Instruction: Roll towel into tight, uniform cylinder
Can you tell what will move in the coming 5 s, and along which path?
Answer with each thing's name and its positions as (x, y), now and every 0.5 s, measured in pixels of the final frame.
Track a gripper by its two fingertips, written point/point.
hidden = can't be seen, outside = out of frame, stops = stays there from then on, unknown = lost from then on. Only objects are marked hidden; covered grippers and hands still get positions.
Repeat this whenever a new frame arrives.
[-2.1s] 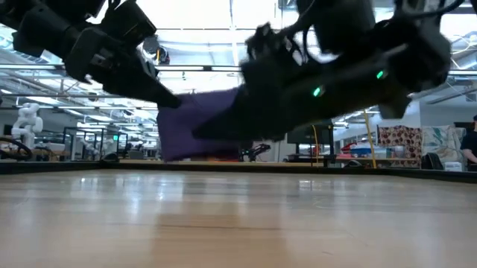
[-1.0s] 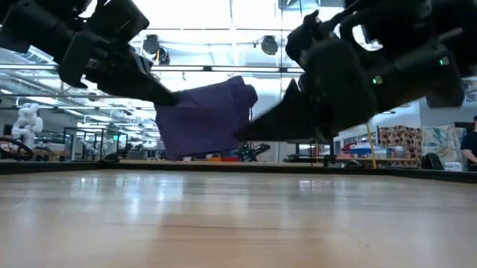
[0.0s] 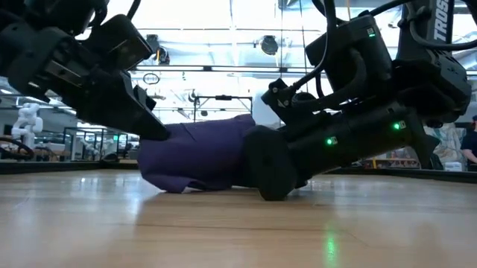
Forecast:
purple towel: (198, 154) (208, 145) (203, 142) (212, 142) (216, 155) (219, 160) (221, 162) (220, 166) (218, 171) (219, 173) (224, 172)
robot's left gripper: (167, 136)/(166, 136) (178, 127)/(178, 127) (175, 116)/(175, 116) (184, 120)/(184, 120) (187, 160)/(187, 159) (187, 161)/(187, 160) (189, 157)/(189, 156) (184, 161)/(183, 159) (168, 138)/(160, 124) (182, 149)/(178, 147) (180, 173)/(180, 173)
robot's right gripper: (229, 189)/(229, 189) (227, 175)/(227, 175) (212, 158)/(212, 158) (217, 171)/(217, 171) (229, 193)/(229, 193) (294, 171)/(294, 171) (210, 108)/(210, 108) (204, 173)/(204, 173) (211, 181)/(211, 181) (210, 180)/(210, 180) (205, 141)/(205, 141)

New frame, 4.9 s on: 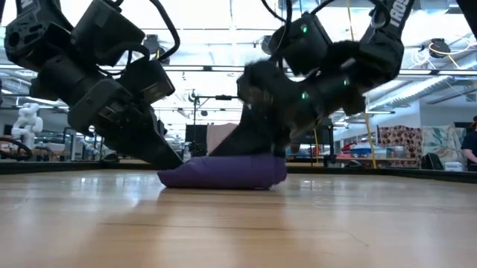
robot's left gripper: (182, 172)/(181, 171) (181, 170)/(181, 170) (184, 150)/(183, 149) (179, 149)/(171, 142) (176, 121)/(163, 108) (174, 53)/(167, 44) (145, 74)/(145, 74) (134, 91)/(133, 91) (128, 81)/(127, 81) (115, 78)/(115, 78) (116, 58)/(116, 58)
robot's right gripper: (208, 165)/(208, 165) (209, 163)/(209, 163) (207, 158)/(207, 158) (211, 154)/(211, 154) (211, 136)/(211, 136) (279, 78)/(279, 78) (352, 79)/(352, 79) (374, 92)/(374, 92) (388, 77)/(388, 77) (403, 51)/(403, 51) (388, 58)/(388, 58)

